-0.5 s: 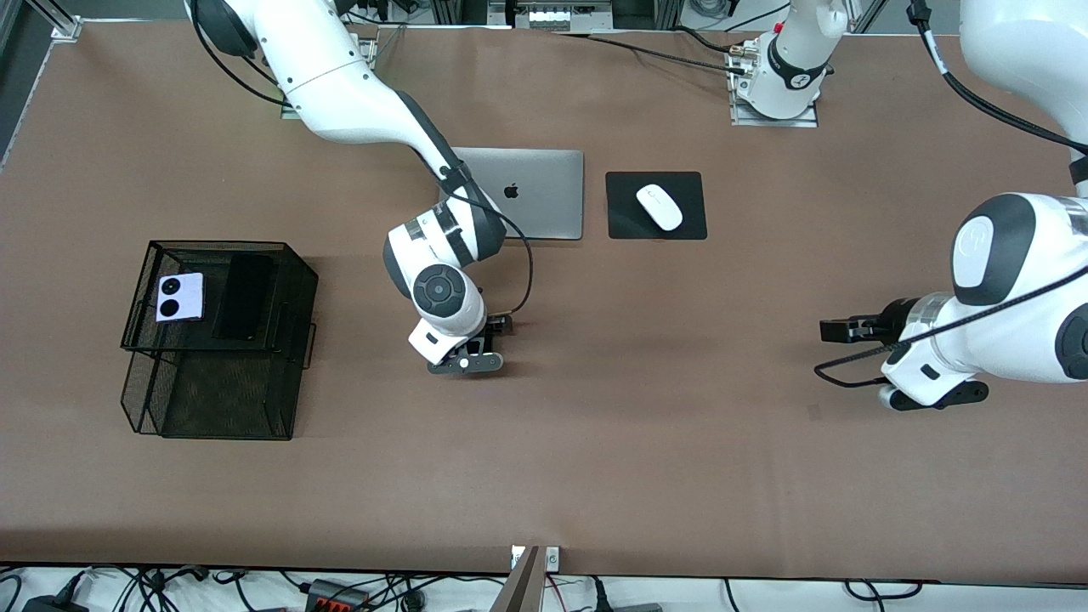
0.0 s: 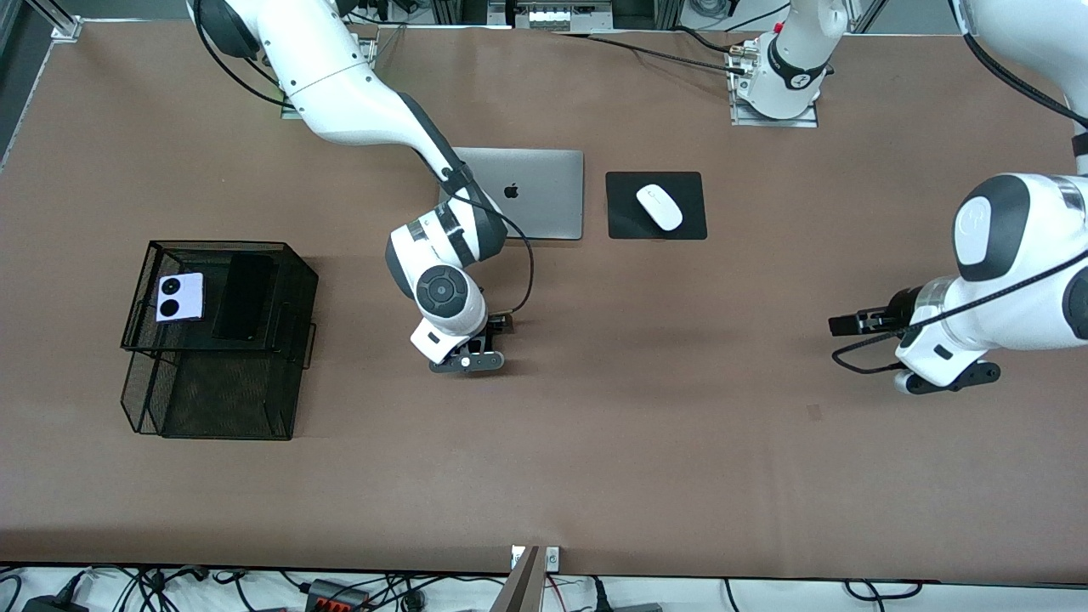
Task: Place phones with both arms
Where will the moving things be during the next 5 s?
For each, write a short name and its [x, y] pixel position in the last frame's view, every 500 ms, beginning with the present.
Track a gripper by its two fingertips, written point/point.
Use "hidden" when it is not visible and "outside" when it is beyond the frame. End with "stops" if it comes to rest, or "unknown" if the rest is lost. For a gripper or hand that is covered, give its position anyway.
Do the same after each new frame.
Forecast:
robot's left gripper: [831, 325]/[883, 317] [830, 311]/[881, 301] [873, 291]/[926, 279] [862, 293]/[915, 282] [868, 297]/[922, 286] [892, 301]/[948, 290] [893, 251]/[952, 240] [900, 248]/[960, 236] [884, 248]/[944, 239] [887, 259]/[948, 254] [883, 269]/[945, 267]
robot's right gripper: [452, 332]/[496, 329] [455, 332]/[491, 330] [435, 350]/[472, 349] [346, 377]/[387, 379] [242, 376]/[287, 375] [185, 375]/[229, 375] [187, 376]/[228, 378] [198, 375]/[242, 378] [171, 379]/[222, 382] [144, 358]/[198, 360] [113, 342]/[172, 343]

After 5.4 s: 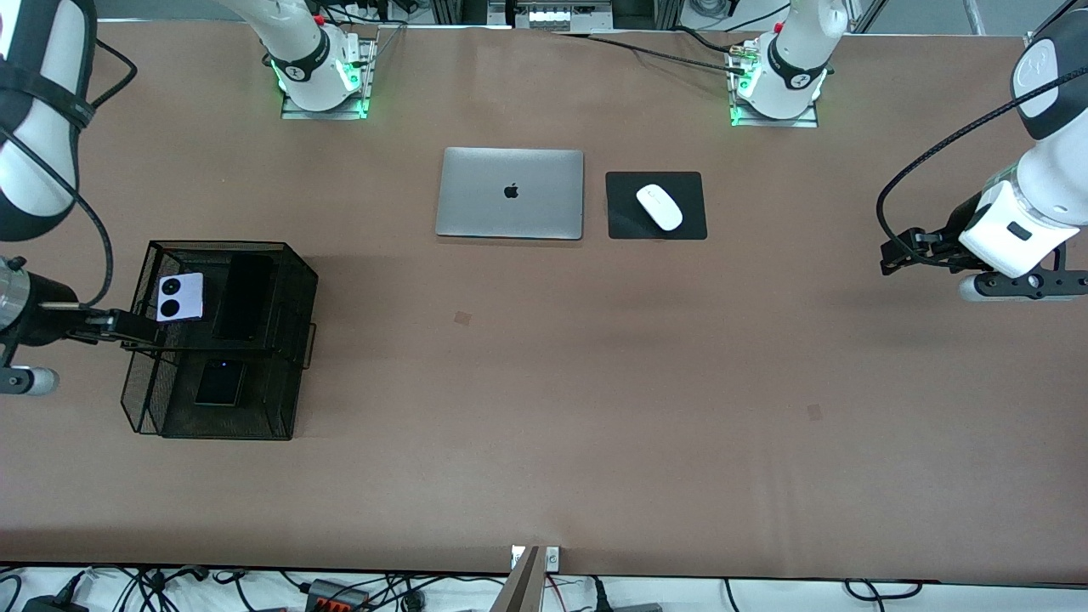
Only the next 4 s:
robot's right gripper: [100, 337]/[161, 340] [60, 312]/[124, 316] [58, 284]/[123, 287] [73, 236]/[137, 239] [69, 239]/[133, 243] [85, 245]/[149, 247] [75, 247]/[139, 250] [72, 233]/[137, 234] [75, 231]/[140, 234]

